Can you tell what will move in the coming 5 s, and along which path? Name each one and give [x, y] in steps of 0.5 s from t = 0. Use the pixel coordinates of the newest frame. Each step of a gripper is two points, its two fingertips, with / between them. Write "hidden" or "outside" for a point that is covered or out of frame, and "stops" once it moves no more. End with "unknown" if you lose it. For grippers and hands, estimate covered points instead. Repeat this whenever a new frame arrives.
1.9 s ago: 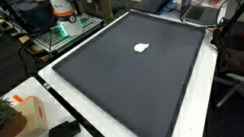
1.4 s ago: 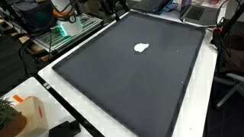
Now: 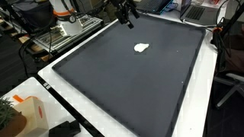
gripper: [133, 28]/[138, 18] [134, 33]/[139, 23] [138, 32]/[141, 22] [138, 37]/[140, 26] [138, 40]/[138, 31] [139, 41]/[139, 32] [142, 39]/[142, 31] [139, 38]/[140, 30] [143, 33]/[145, 26] [138, 36]/[141, 29] [137, 36]/[141, 29]

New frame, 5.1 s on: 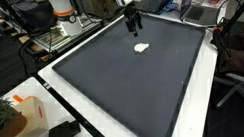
gripper: [137, 36]/[141, 29] [136, 34]/[142, 27] [139, 31]/[146, 25] [142, 33]/[151, 25] [142, 33]/[151, 25] [143, 31]/[153, 24] [145, 33]/[156, 26] [143, 39]/[154, 32] [141, 42]/[152, 35] [141, 42]/[152, 35] [137, 46]/[148, 40]

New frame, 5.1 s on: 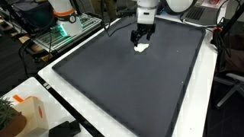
gripper: [136, 47]/[147, 41] [138, 40]/[145, 31] [141, 24]/[144, 14] [144, 23]/[145, 13] [145, 17]/[142, 8] [137, 19]/[133, 9] [141, 20]/[136, 11] [138, 25]/[133, 18] [139, 33]/[135, 26] [141, 34]/[137, 27] [142, 34]/[137, 27]

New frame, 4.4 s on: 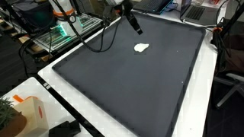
gripper: [141, 34]/[137, 27] [141, 34]/[137, 27] [142, 35]/[137, 27] [143, 39]/[139, 31] [142, 40]/[138, 32] [148, 39]/[143, 32] [151, 35]/[147, 29] [151, 34]/[148, 27] [149, 33]/[147, 27] [145, 31]/[144, 23] [138, 26]/[137, 19]

